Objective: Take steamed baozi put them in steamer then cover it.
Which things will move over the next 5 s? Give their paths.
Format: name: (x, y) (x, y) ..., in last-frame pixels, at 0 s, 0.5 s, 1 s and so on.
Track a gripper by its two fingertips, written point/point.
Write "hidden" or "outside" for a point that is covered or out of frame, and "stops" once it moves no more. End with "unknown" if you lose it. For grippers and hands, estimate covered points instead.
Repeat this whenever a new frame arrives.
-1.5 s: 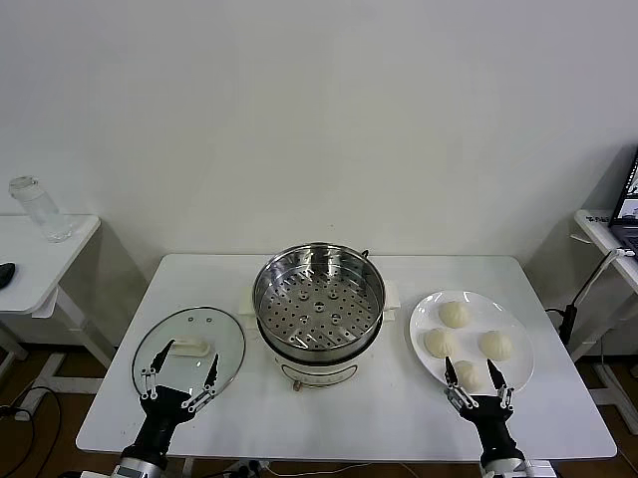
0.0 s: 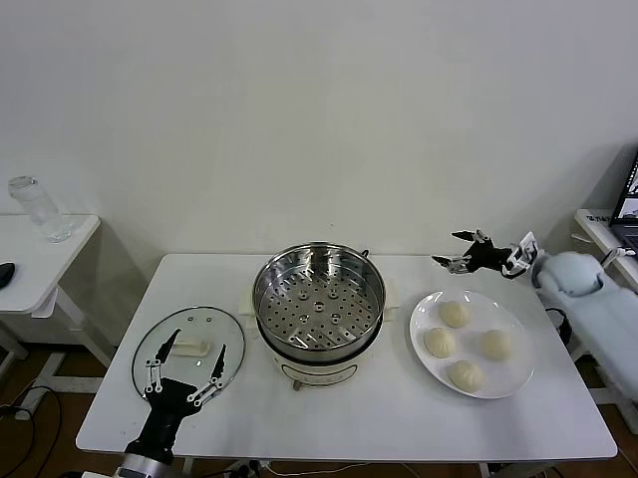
white baozi: (454, 314) (454, 314) (454, 314) (454, 314) (449, 296) (444, 274) (375, 241) (337, 255) (324, 270) (319, 278) (319, 278)
robot's left gripper: (176, 330)/(224, 345) (171, 331)/(220, 346) (169, 332)/(218, 347) (168, 333)/(217, 347) (168, 333)/(217, 347) (169, 329)/(218, 344) (169, 328)/(219, 343) (166, 325)/(216, 340) (162, 324)/(213, 338) stops
robot's right gripper: (455, 245)/(439, 272) (458, 281)/(461, 312) (459, 293)/(469, 323) (456, 299)/(467, 328) (456, 301)/(465, 325) (426, 247)/(441, 271) (351, 227)/(378, 243) (321, 256)/(349, 263) (311, 271)/(340, 275) (304, 273)/(339, 277) (341, 239)/(372, 261)

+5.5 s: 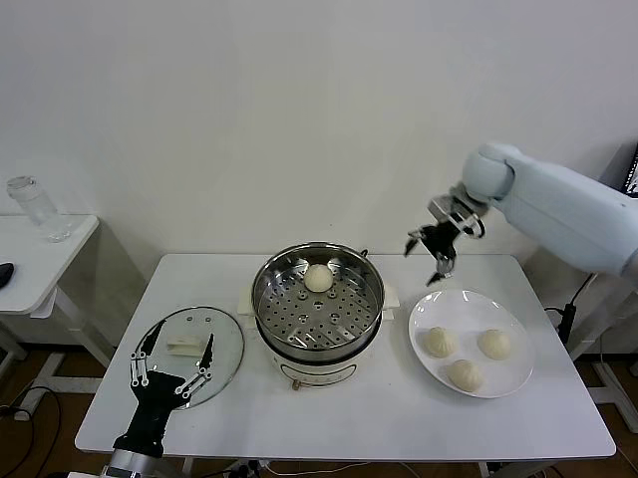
white baozi: (440, 342) (440, 342) (440, 342) (440, 342) (440, 338) (428, 282) (353, 260) (316, 285) (291, 303) (286, 310) (286, 310)
robot's left gripper: (161, 321)/(212, 335) (159, 323)/(210, 337) (158, 324)/(209, 337) (158, 324)/(209, 337) (155, 320)/(207, 333) (159, 316)/(211, 330) (165, 311)/(217, 325) (164, 307)/(216, 321) stops
robot's right gripper: (419, 268)/(439, 299) (437, 305)/(453, 337) (434, 322)/(450, 354) (435, 329)/(449, 358) (438, 321)/(449, 345) (411, 259)/(425, 283) (332, 254)/(348, 278) (297, 283)/(312, 306) (284, 296)/(299, 318) (278, 292)/(299, 321) (322, 256)/(344, 287)

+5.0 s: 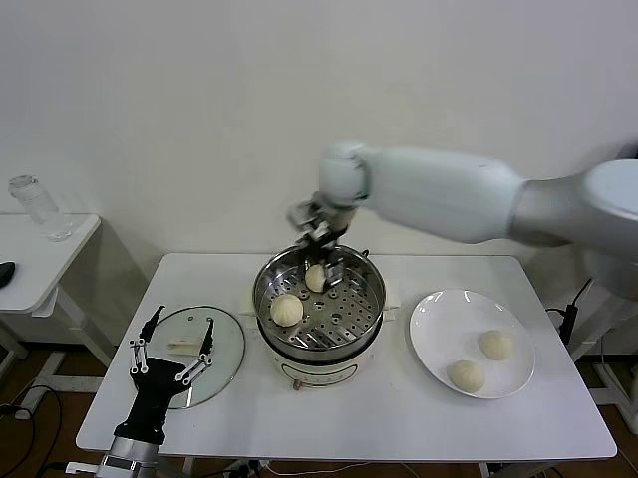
white baozi: (466, 375) (466, 375) (466, 375) (466, 375) (466, 375) (464, 373) (445, 318) (387, 312) (330, 307) (328, 325) (326, 332)
robot's right gripper: (322, 256)/(344, 287) (433, 273)/(456, 305) (461, 325)/(486, 357) (460, 352)/(486, 384) (456, 359)/(481, 391) (456, 360)/(477, 387) (425, 296)/(449, 321) (349, 267)/(381, 281) (315, 312)/(349, 312) (312, 335)/(346, 330) (312, 333)/(351, 326)

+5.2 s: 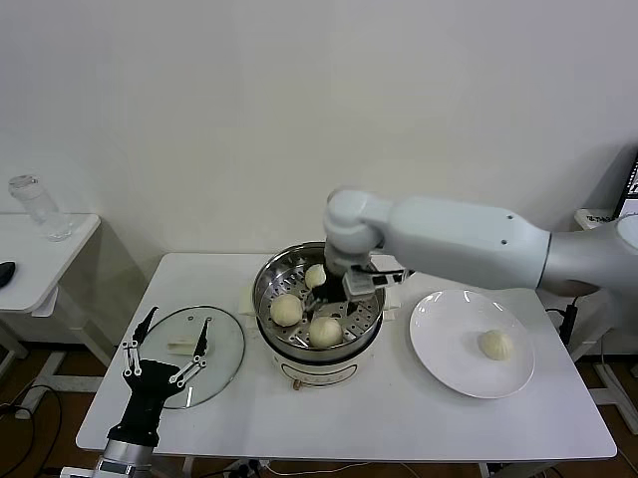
white baozi: (495, 345) (495, 345) (495, 345) (495, 345) (495, 345) (496, 344) (475, 308) (432, 295) (385, 291) (350, 290) (355, 298)
robot's right gripper: (313, 317)/(353, 313) (371, 242)/(402, 268) (469, 267)/(487, 300) (491, 312)/(507, 345) (493, 326)/(509, 359) (495, 331)/(508, 360) (475, 299)/(489, 326) (396, 244)/(413, 271) (352, 262)/(372, 286) (345, 280)/(365, 302) (349, 283)/(373, 308)

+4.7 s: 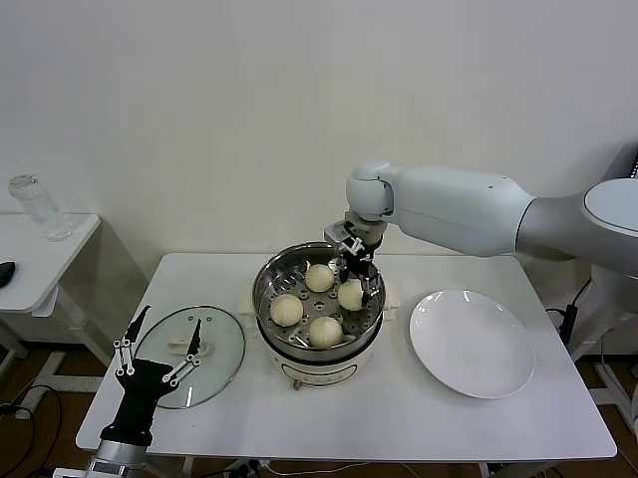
robot's left gripper: (145, 306)/(199, 320) (144, 305)/(198, 319) (142, 300)/(196, 314) (135, 294)/(186, 311) (147, 314)/(181, 335) (166, 339)/(187, 360) (169, 336)/(185, 355) (173, 327)/(188, 346) (175, 322)/(188, 341) (179, 317)/(191, 336) (186, 322)/(191, 330)
robot's right gripper: (348, 284)/(369, 306) (345, 280)/(369, 307) (301, 232)/(313, 269) (366, 151)/(334, 182) (474, 214)/(432, 220) (504, 268)/(461, 267) (508, 288)/(465, 285) (507, 296)/(464, 293) stops

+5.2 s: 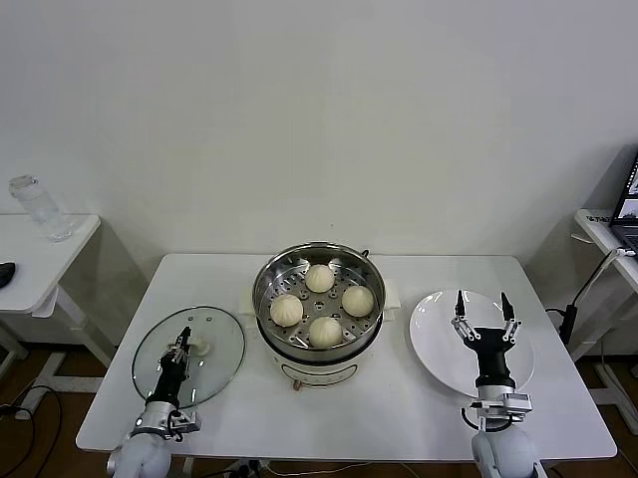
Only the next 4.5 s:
glass lid with cream handle: (188, 357) (168, 345) (164, 283) (254, 264) (303, 278) (311, 284) (319, 289) (320, 292) stops
robot's left gripper: (188, 326)/(191, 329) (166, 314)/(168, 317) (147, 250)/(151, 253) (234, 223)/(237, 227) (293, 235)/(295, 239) (310, 244)/(311, 249) (318, 247)/(319, 251) (322, 250)/(323, 255) (322, 253)/(322, 258) (321, 256)/(322, 261)

